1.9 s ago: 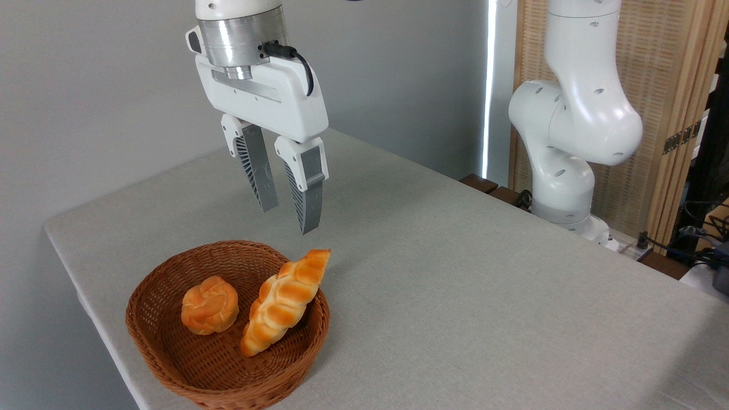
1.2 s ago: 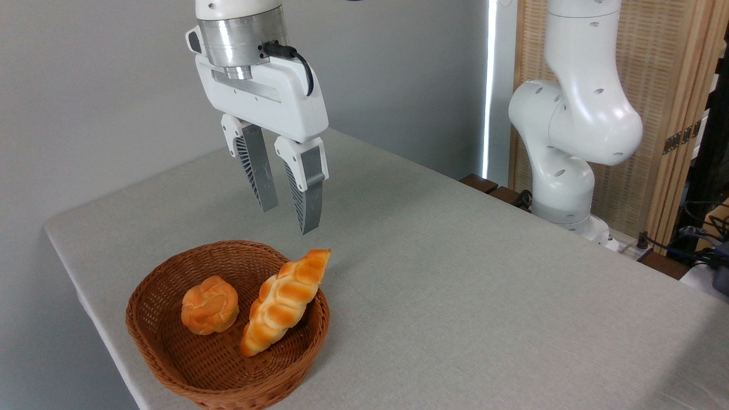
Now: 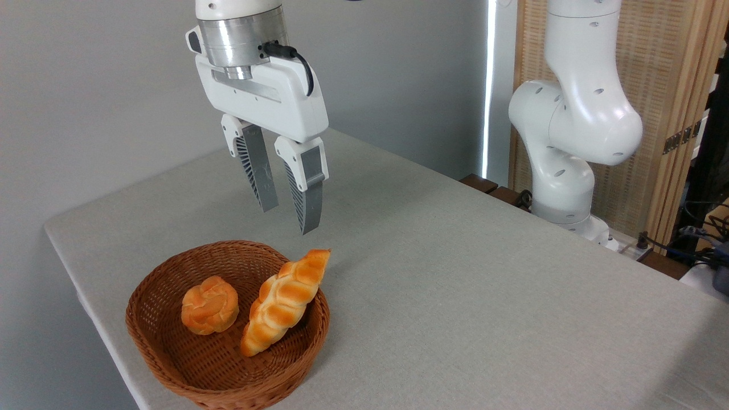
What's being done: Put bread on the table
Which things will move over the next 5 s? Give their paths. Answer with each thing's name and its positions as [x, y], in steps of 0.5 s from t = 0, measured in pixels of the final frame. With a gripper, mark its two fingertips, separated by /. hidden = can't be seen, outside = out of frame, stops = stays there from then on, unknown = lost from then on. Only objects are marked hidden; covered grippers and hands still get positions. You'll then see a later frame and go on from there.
robot gripper: [270, 208]/[309, 231] [270, 208]/[309, 231] [270, 208]/[309, 231] [280, 212]/[318, 236] [283, 224]/[320, 249] [281, 241]/[317, 267] [277, 259]/[311, 285] [275, 272]/[307, 298] [275, 278]/[305, 302] stops

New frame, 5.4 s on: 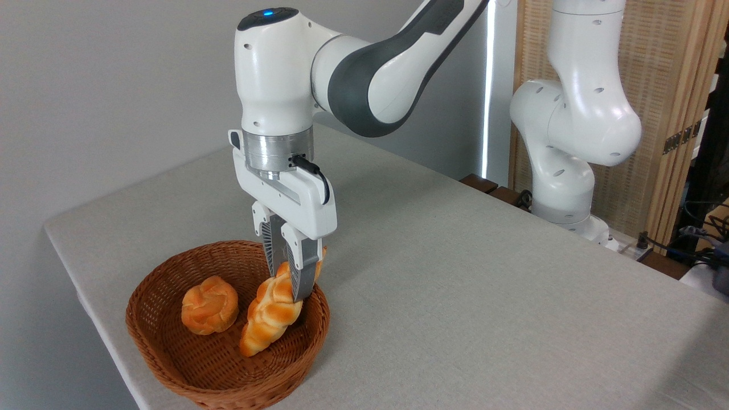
braided bread loaf: [280, 301] [284, 286] [287, 272] [306, 249] [338, 232] [354, 235] [355, 235] [355, 236] [357, 236] [357, 236] [391, 253]
robot gripper: [279, 282]/[301, 300] [282, 266]/[305, 284] [286, 249]/[309, 268] [305, 227]/[328, 245] [337, 212]/[360, 229] [354, 213]/[377, 230] [354, 213]/[377, 231] [354, 213]/[378, 232] stops

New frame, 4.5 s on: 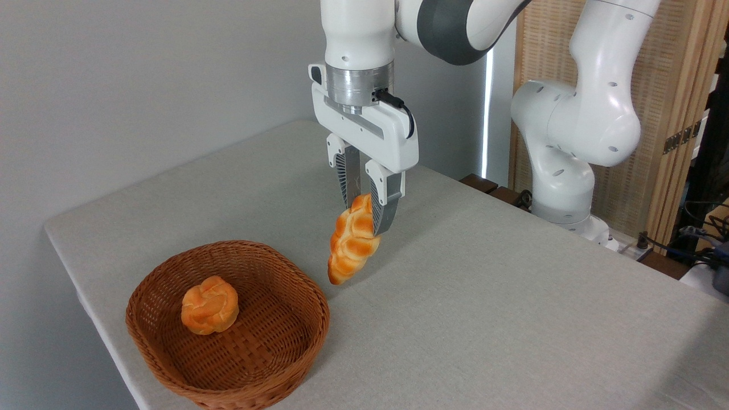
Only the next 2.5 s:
braided bread loaf: [357, 236] [391, 253] stops
robot gripper: [353, 212]/[379, 233] [352, 211]/[383, 236] [350, 210]/[384, 237] [306, 197]/[341, 223] [271, 194]/[306, 220] [272, 196]/[309, 222]

